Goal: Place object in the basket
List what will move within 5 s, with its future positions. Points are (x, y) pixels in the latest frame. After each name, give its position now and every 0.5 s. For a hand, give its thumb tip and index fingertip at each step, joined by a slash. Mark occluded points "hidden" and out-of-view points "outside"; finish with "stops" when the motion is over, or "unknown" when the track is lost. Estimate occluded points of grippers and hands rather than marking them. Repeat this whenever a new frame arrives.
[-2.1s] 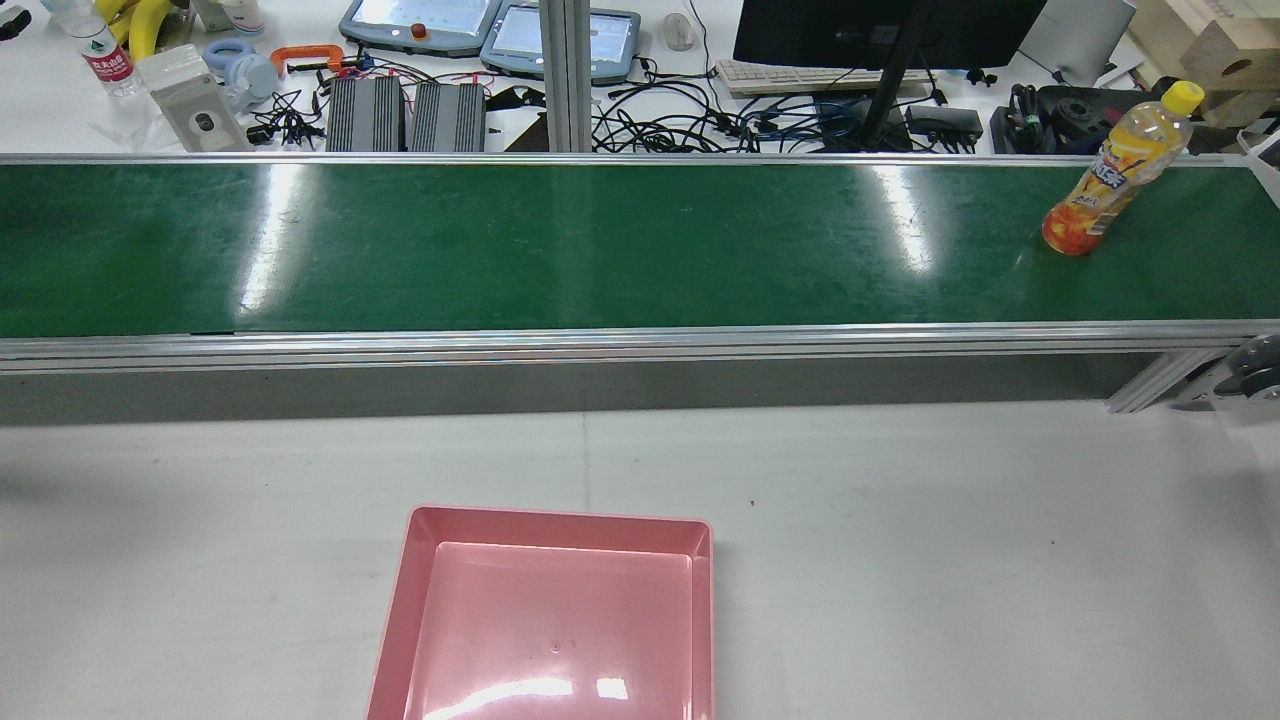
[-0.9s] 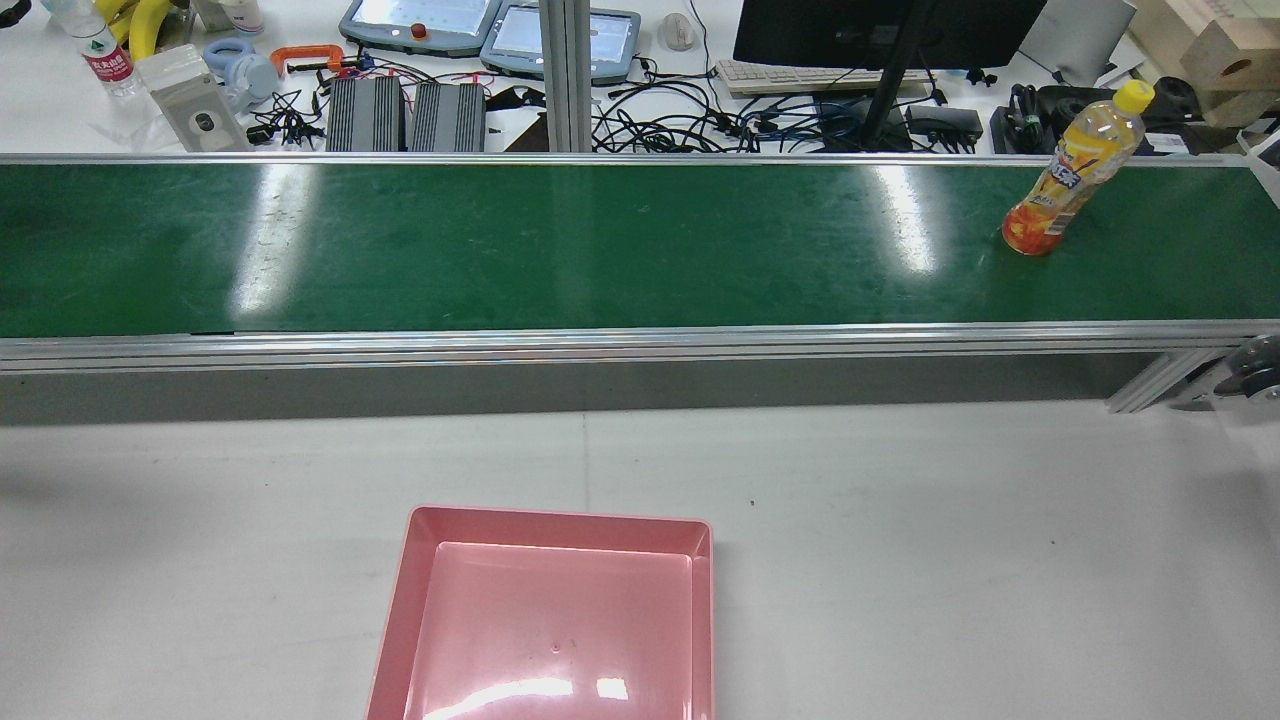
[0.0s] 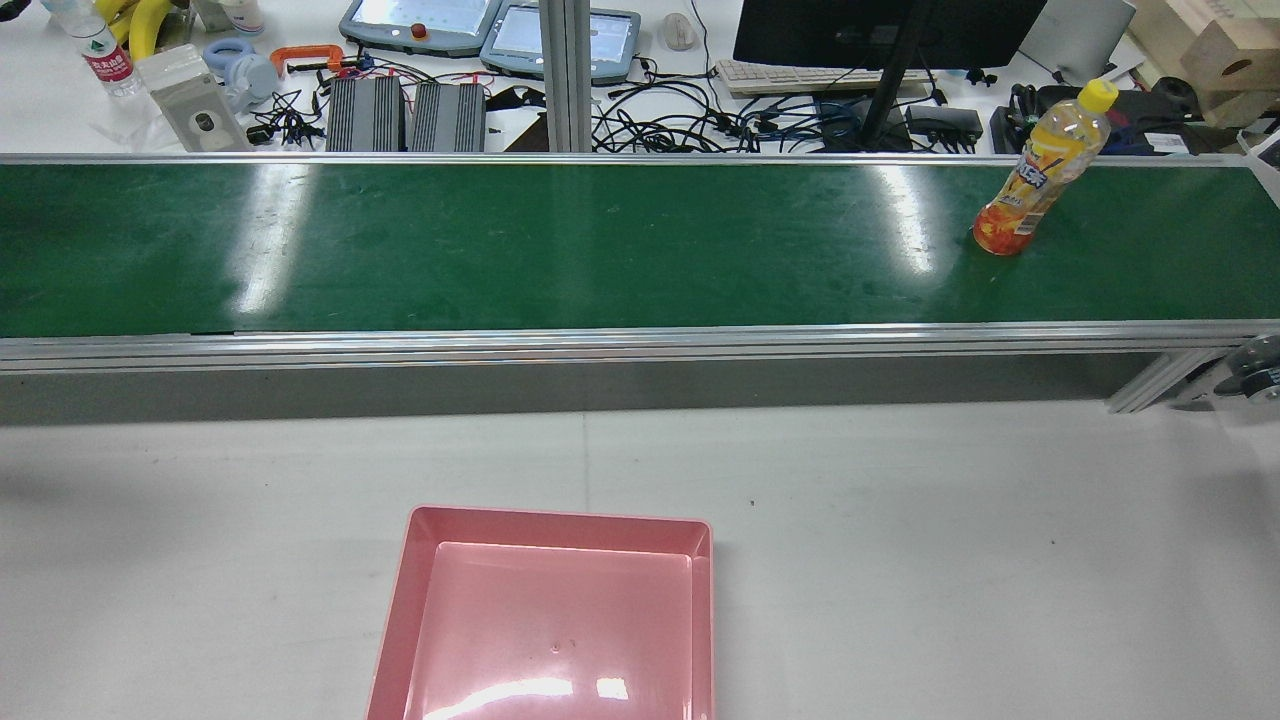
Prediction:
orange drink bottle with yellow cap: (1044, 170) (1026, 170) (1007, 170) (989, 169) (971, 168) (953, 168) (936, 168) (917, 168) (897, 168) (877, 168) (858, 168)

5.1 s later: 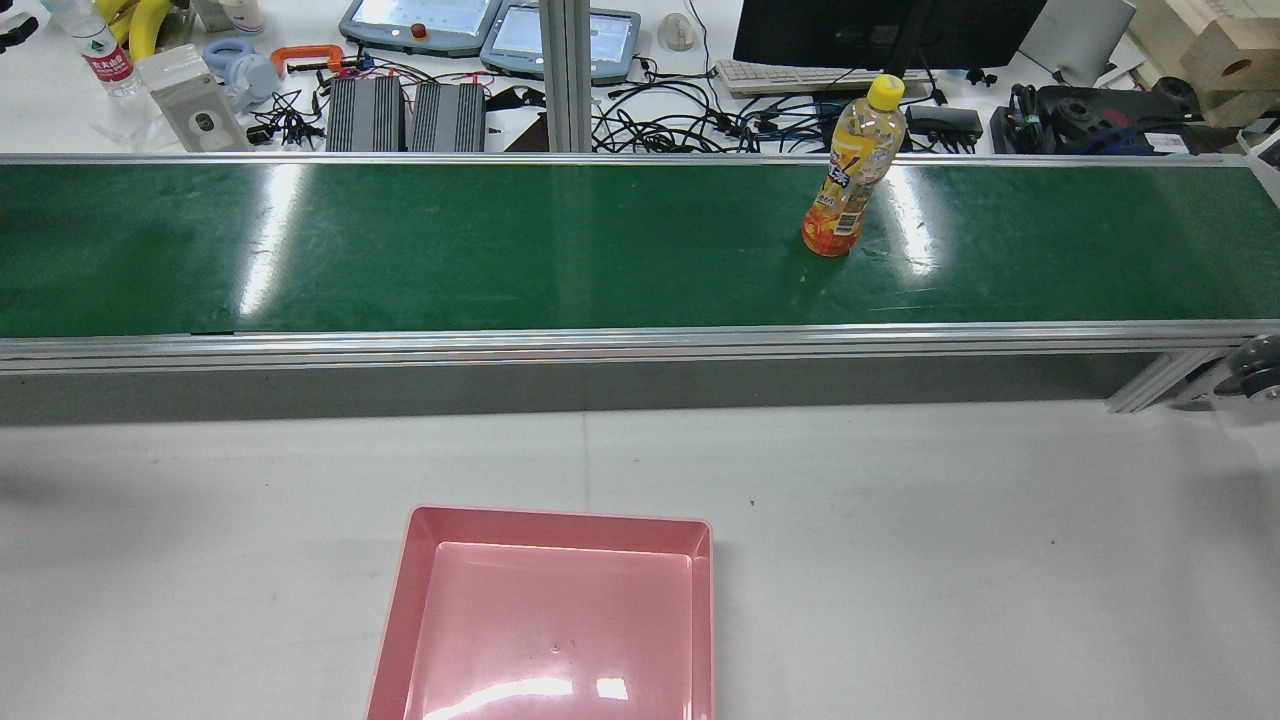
orange drink bottle with yellow cap: (854, 168) (836, 168) (818, 167) (799, 166) (781, 166) (760, 166) (740, 166) (719, 166) (698, 166) (678, 166) (658, 166)

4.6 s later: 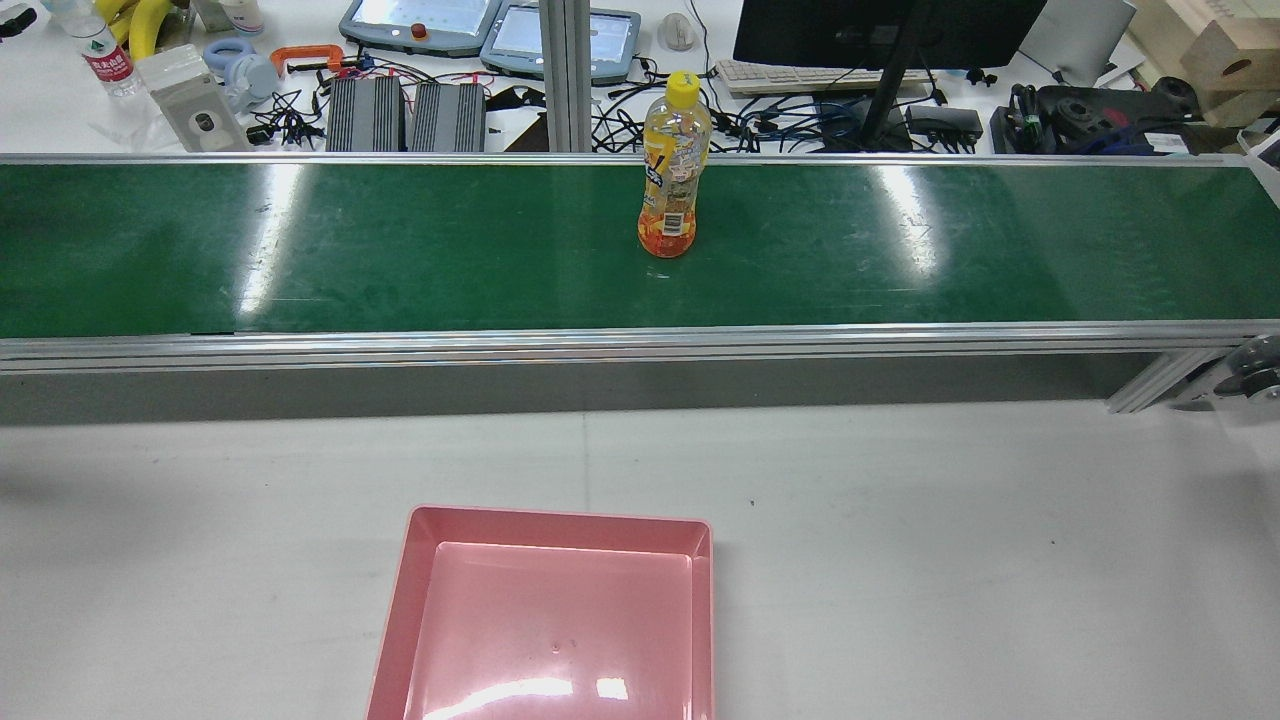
orange drink bottle with yellow cap: (674, 166) (653, 166) (633, 166) (612, 166) (591, 166) (571, 166) (547, 166) (525, 166) (504, 166) (483, 165) (461, 164)
five-fingered robot hand: outside outside outside outside (8, 98)/(44, 0) (107, 107)/(146, 0) (173, 127)/(215, 0) (221, 147)/(263, 6) (263, 163)/(305, 15) (294, 171)/(335, 27) (324, 180)/(365, 39)

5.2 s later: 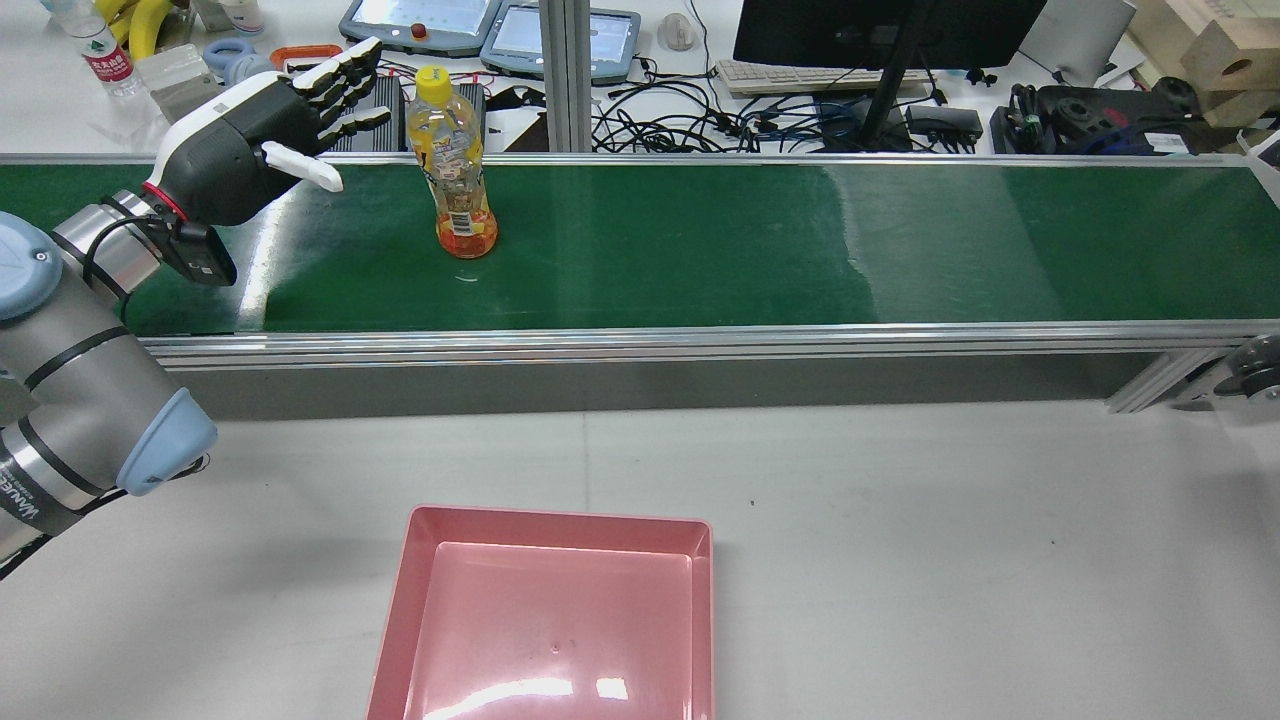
orange drink bottle with yellow cap: (452, 164) (430, 164) (408, 164) (386, 164) (374, 158) (357, 173) (385, 196) (415, 222) (492, 325) (443, 399) (455, 457)
five-fingered robot hand: (338, 184)/(378, 44) (349, 182)/(391, 39) (361, 180)/(405, 35) (372, 178)/(418, 30) (376, 174)/(434, 43) (359, 177)/(415, 78) (387, 201)/(449, 93) (417, 228)/(485, 112) (491, 348)/(574, 221) (431, 437)/(531, 295) (449, 511)/(552, 354)

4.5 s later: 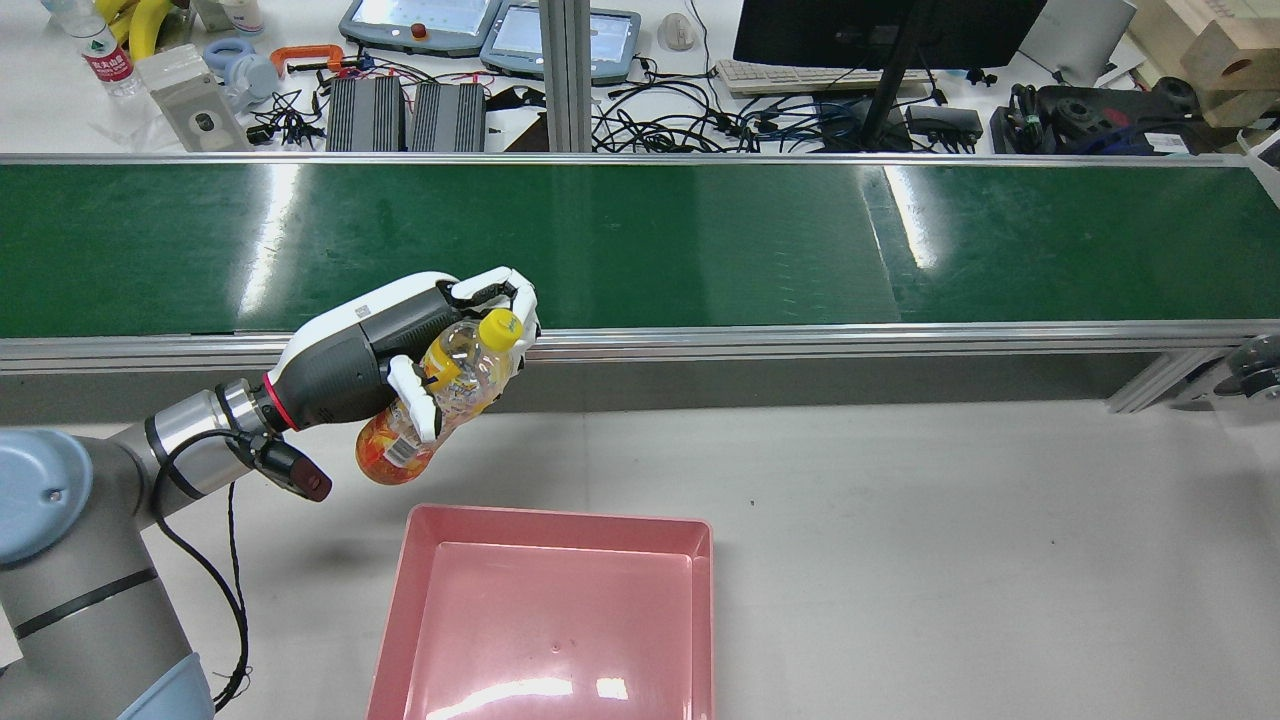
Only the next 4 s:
orange drink bottle with yellow cap: (442, 396) (454, 454) (466, 512) (457, 583) (438, 651) (448, 673) (463, 679) stops
five-fingered robot hand: (430, 434)/(530, 292) (448, 507)/(551, 352) (467, 580)/(572, 411) (476, 633)/(603, 448) (481, 661)/(636, 447) (488, 650)/(635, 394) (441, 529)/(571, 286) (333, 350)/(420, 133) (234, 231)/(286, 42)

